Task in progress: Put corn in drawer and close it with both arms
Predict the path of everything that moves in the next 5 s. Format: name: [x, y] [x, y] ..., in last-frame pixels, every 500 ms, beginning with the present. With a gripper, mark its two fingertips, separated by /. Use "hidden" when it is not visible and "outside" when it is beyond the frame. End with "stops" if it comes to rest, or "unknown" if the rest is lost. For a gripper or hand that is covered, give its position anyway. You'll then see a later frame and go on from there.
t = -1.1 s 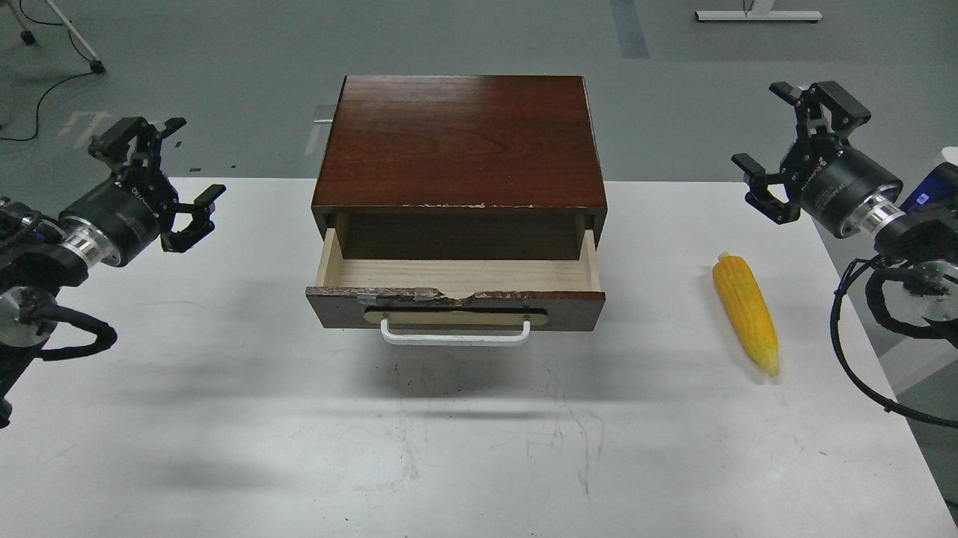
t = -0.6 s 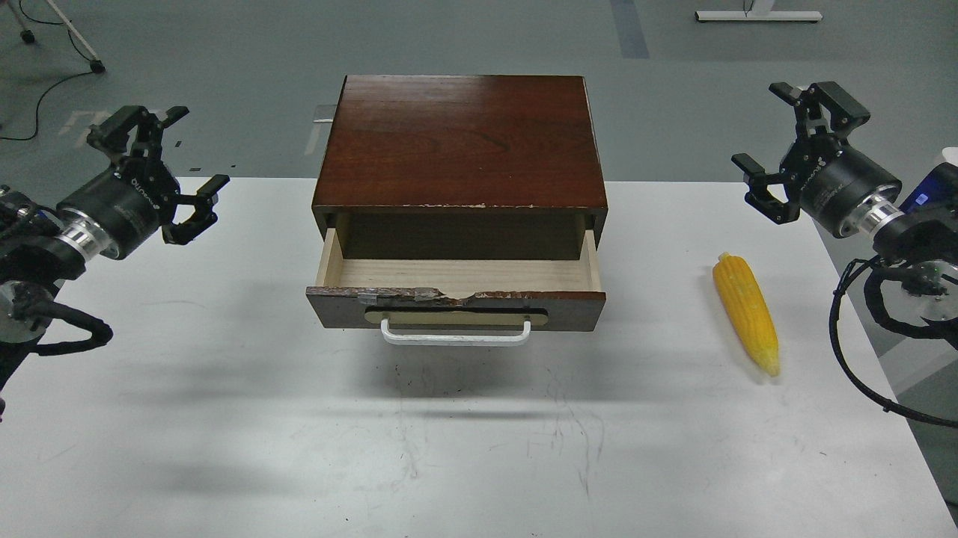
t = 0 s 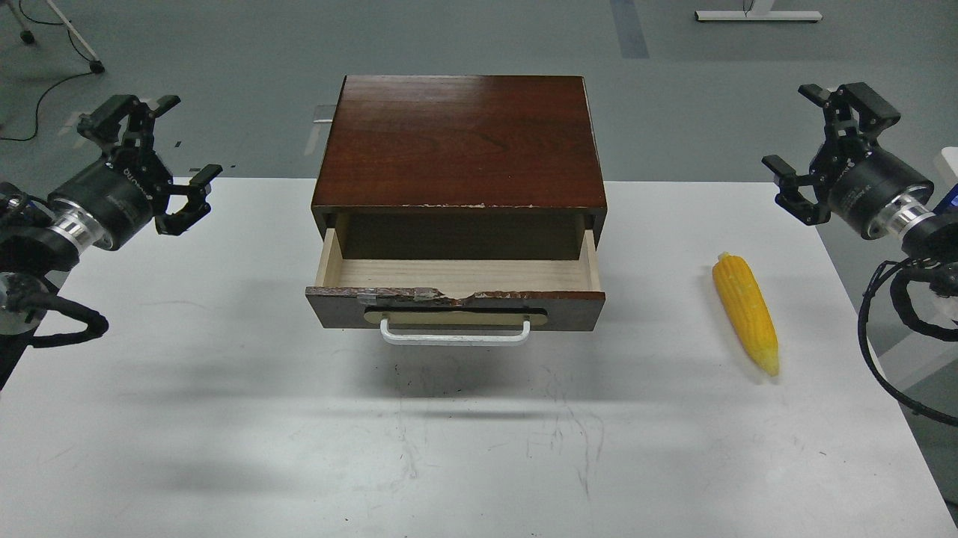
yellow corn cob: [747, 312] [747, 312] [747, 312] [747, 312] [740, 312] [716, 242] [665, 70] [464, 223] [446, 258] [446, 267] [446, 267]
robot's left gripper: [165, 92]/[208, 156] [162, 90]/[204, 154] [156, 91]/[198, 155] [152, 88]/[193, 154] [149, 91]/[190, 156] [138, 92]/[180, 157] [140, 94]/[181, 159] [119, 86]/[161, 153] [109, 86]/[152, 153] [110, 87]/[152, 154] [126, 75]/[152, 139]
robot's right gripper: [804, 90]/[767, 155] [848, 83]/[807, 148] [856, 90]/[819, 154] [755, 193]/[793, 220] [723, 292]/[767, 293] [714, 304]/[714, 304] [660, 59]/[660, 59] [458, 230]/[458, 230] [438, 275]/[443, 201] [362, 133]/[398, 58] outside

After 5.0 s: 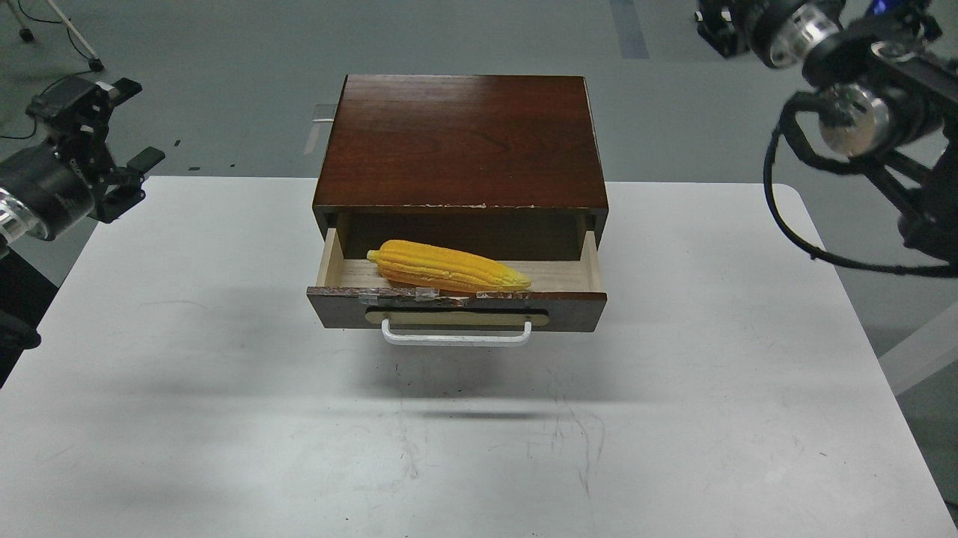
yellow corn cob: [446, 267] [446, 267] [446, 267] [446, 267] [446, 267] [445, 266] [445, 264] [447, 251] [452, 229] hidden hidden
wooden drawer with white handle: [457, 282] [457, 282] [457, 282] [457, 282] [457, 282] [456, 282] [455, 280] [456, 272] [457, 253] [458, 236] [458, 228]
robot's left gripper: [125, 74]/[151, 137] [236, 33]/[236, 33] [421, 156]/[421, 156] [456, 356]/[456, 356] [486, 370]/[486, 370] [488, 350]/[488, 350] [474, 346]/[474, 346] [470, 328]/[470, 328] [475, 314]/[475, 314] [467, 279]/[467, 279] [475, 264]/[475, 264]
robot's right gripper: outside [765, 159]/[742, 218] [788, 156]/[760, 213] [835, 78]/[785, 135] [829, 54]/[778, 113] [823, 74]/[778, 131] [823, 77]/[778, 134] [817, 79]/[774, 136] [823, 81]/[779, 138] stops

